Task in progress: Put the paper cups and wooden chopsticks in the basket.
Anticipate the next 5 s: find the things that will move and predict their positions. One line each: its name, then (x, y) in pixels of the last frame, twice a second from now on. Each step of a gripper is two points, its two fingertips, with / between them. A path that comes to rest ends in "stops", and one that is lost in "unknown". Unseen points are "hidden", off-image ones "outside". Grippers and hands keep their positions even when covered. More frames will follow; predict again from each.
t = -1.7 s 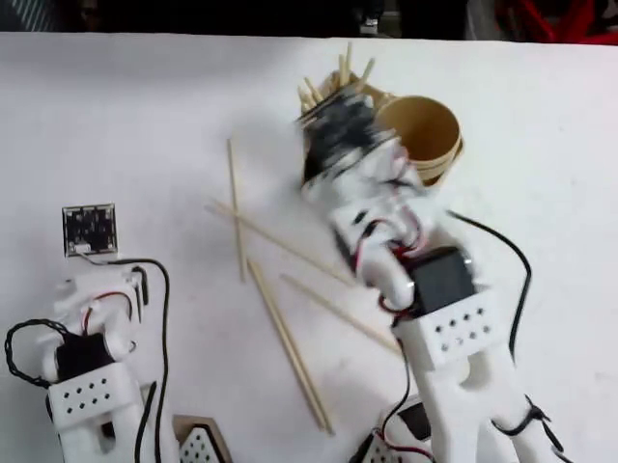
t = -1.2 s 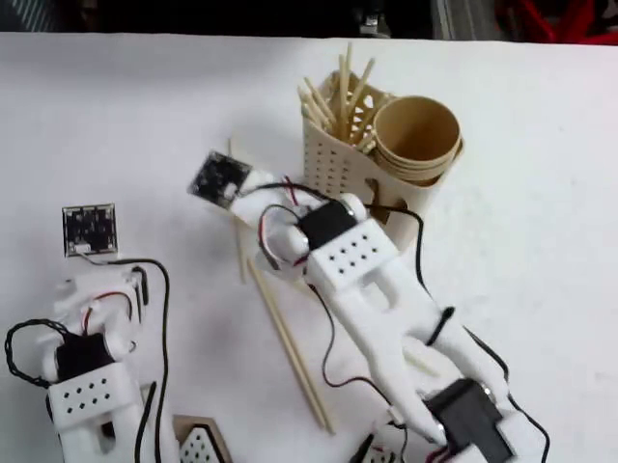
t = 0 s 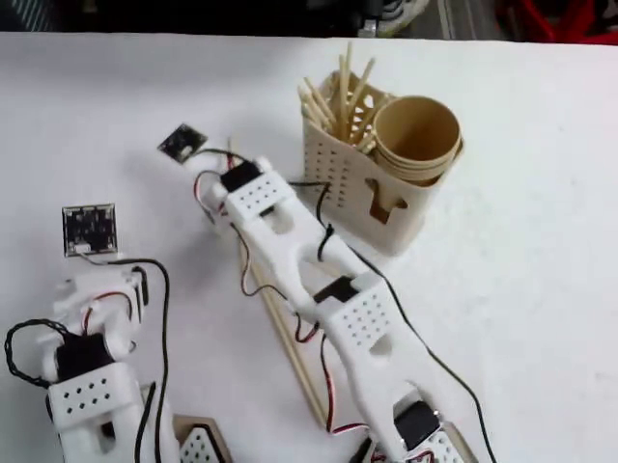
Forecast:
wooden chopstick: (237, 210) (241, 191) (246, 171) (266, 113) (321, 61) (350, 66) (357, 87) (365, 111) (371, 127) stops
wooden chopstick: (281, 242) (258, 229) (236, 216) (222, 208) stops
right gripper: (230, 227)/(249, 213) (234, 200)/(249, 189) (239, 173)/(250, 166) (257, 109)/(267, 103) (314, 50)/(324, 45) (345, 51)/(356, 48) (348, 69)/(363, 65) (350, 91)/(371, 86) (330, 155)/(354, 147) (283, 261)/(304, 248) (270, 314)/(291, 298)

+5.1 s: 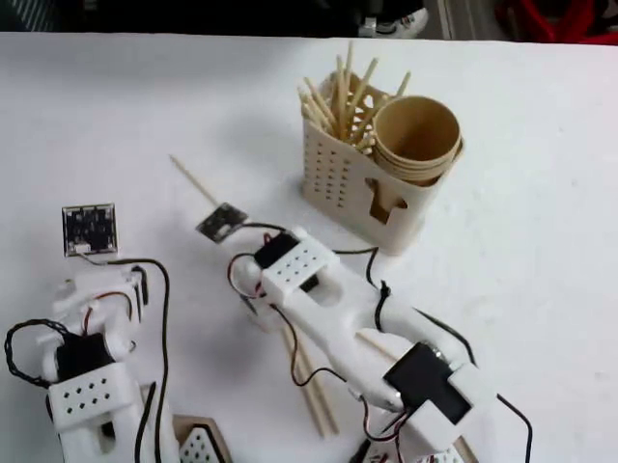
wooden chopstick: (301, 347) (301, 347) (308, 344) (313, 340) (314, 211) (355, 62) (363, 56) (350, 127) stops
right gripper: (268, 322)/(290, 306) (274, 325)/(295, 311) (284, 318)/(295, 310) (292, 314)/(299, 308) (296, 183)/(307, 177) (344, 31)/(360, 30) (363, 6)/(399, 3) (352, 72)/(397, 58) (328, 230)/(360, 214) (303, 280)/(338, 255) (278, 330)/(316, 297)

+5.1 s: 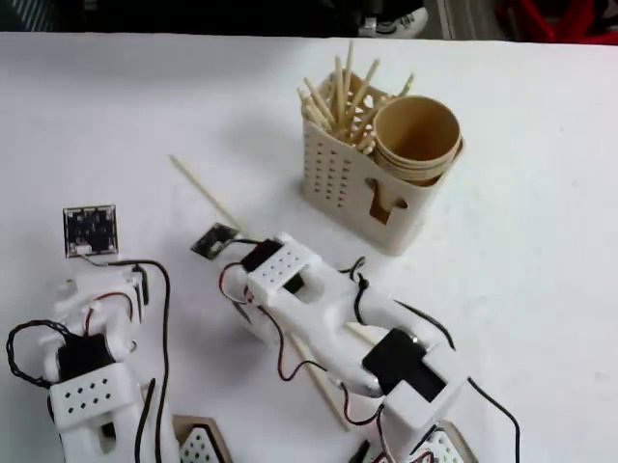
wooden chopstick: (300, 351) (303, 350) (307, 350) (309, 348) (312, 341) (314, 334) (307, 278) (321, 128) (371, 29) (364, 37) (357, 99)
wooden chopstick: (355, 331) (346, 342) (337, 352) (330, 359) (331, 353) (331, 346) (320, 290) (328, 144) (373, 41) (365, 46) (359, 102)
right gripper: (273, 340)/(312, 305) (280, 340)/(308, 315) (286, 340)/(304, 325) (292, 339)/(300, 331) (292, 330)/(301, 323) (292, 322)/(301, 314) (280, 262)/(291, 254) (306, 132)/(324, 125) (363, 15)/(385, 11) (356, 17)/(375, 14) (349, 137)/(364, 133)

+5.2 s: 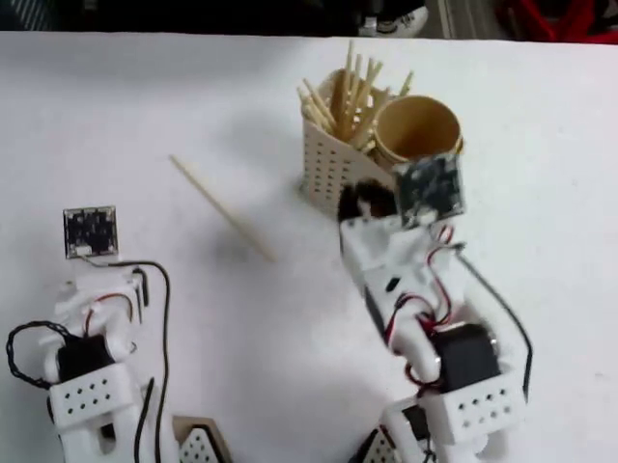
wooden chopstick: (222, 208) (222, 208) (222, 208) (223, 209) (225, 210) (213, 165) (202, 121) (211, 82) (305, 68) (364, 61) (359, 85)
left gripper: (119, 309)/(109, 309) (125, 288)/(113, 287) (163, 242)/(142, 241) (201, 201)/(172, 199) (212, 187)/(186, 186) (206, 144)/(186, 143) (199, 100)/(186, 100) (214, 61)/(206, 60) (315, 36)/(307, 33) (379, 26)/(371, 21) (375, 29)/(361, 21)
right gripper: (347, 184)/(360, 181) (346, 219)/(354, 217) (349, 218)/(358, 216) (349, 217)/(358, 215) (349, 217)/(357, 215) (343, 223)/(351, 220) (337, 228)/(346, 225) (331, 235)/(339, 232) (323, 245)/(331, 242) (318, 252)/(326, 248) (318, 252)/(326, 248)

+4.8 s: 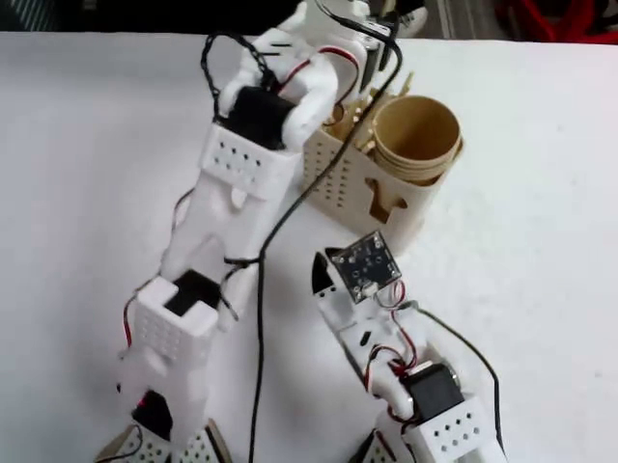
wooden chopstick: (368, 63) (346, 120) stops
left gripper: (384, 33)/(375, 27) (360, 23)/(340, 12) (275, 49)/(268, 46) (84, 172)/(75, 168) (86, 231)/(77, 228) (135, 274)/(128, 272) (164, 241)/(157, 239) (187, 259)/(180, 257) (194, 291)/(185, 289) (191, 312)/(182, 310) (191, 313)/(182, 312)
right gripper: (318, 252)/(326, 248) (318, 252)/(326, 248) (318, 252)/(326, 248) (343, 257)/(353, 254) (378, 260)/(388, 258) (415, 261)/(425, 261) (402, 274)/(410, 274) (398, 290)/(406, 290) (397, 309)/(406, 308) (398, 320)/(407, 319) (398, 320)/(407, 319)

